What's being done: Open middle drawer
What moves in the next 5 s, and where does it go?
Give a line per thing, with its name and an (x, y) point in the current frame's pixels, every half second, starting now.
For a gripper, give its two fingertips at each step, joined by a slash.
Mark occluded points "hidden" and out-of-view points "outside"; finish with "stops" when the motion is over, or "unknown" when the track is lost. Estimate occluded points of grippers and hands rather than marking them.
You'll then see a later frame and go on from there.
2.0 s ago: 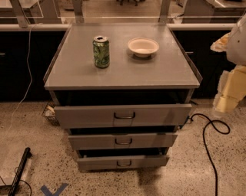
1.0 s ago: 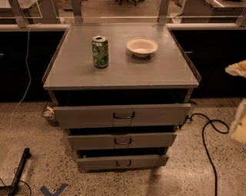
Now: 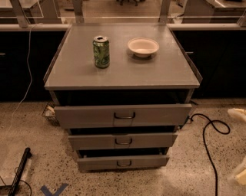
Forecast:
robot gripper: (229, 111)/(232, 180) (216, 111)/(217, 175) (201, 115)/(199, 174) (197, 121)/(192, 179) (193, 127)/(185, 183) (189, 130)/(174, 179) (180, 126)/(166, 171) (177, 126)/(162, 171) (169, 125)/(156, 170) (160, 123)/(150, 167) (160, 123)/(150, 166)

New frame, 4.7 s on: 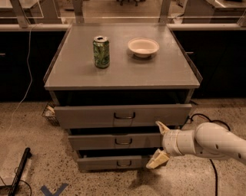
robot gripper: (156, 122)/(148, 167) (162, 124)/(152, 166) (163, 127)/(152, 168) (161, 132)/(151, 172) (158, 133)/(148, 172) (153, 132)/(145, 169) (152, 131)/(142, 167) (153, 129)/(142, 163) (153, 127)/(141, 159) (152, 127)/(139, 157) (150, 126)/(137, 151)

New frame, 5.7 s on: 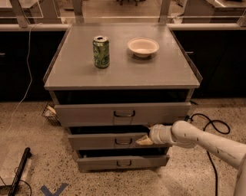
robot gripper: (147, 125)/(136, 142) (143, 128)/(137, 140) (140, 131)/(137, 138) (141, 134)/(139, 141) (142, 137)/(140, 145) (145, 142)/(145, 146) (148, 151)/(148, 154) (149, 149)/(146, 158) (152, 140)/(145, 165) (154, 132)/(144, 167) (150, 134)/(143, 159)

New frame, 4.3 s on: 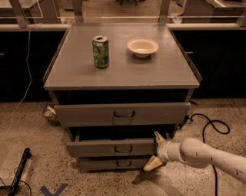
grey drawer with metal handle: (123, 143) (123, 143) (123, 143) (123, 143) (123, 145) (123, 147) stops
robot gripper: (155, 132)/(145, 169) (151, 133)/(144, 162) (148, 134)/(142, 154) (145, 136)/(142, 148) (145, 140)/(143, 149) (146, 143)/(143, 152) (147, 144)/(144, 153) (148, 145)/(145, 154) (148, 144)/(145, 154) stops

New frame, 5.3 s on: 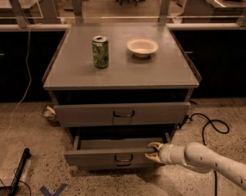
grey drawer with metal handle: (123, 149) (122, 152) (122, 155) (123, 154) (123, 154) (123, 154) (123, 154) (123, 156) stops
robot gripper: (148, 146)/(145, 155) (149, 152)/(146, 161) (150, 158)/(148, 167) (150, 156)/(148, 165) (150, 156)/(148, 165) (152, 154)/(149, 165) (151, 155)/(149, 165) (153, 160)/(151, 168) (154, 161)/(152, 170) (156, 158)/(152, 172) (161, 150)/(152, 180)

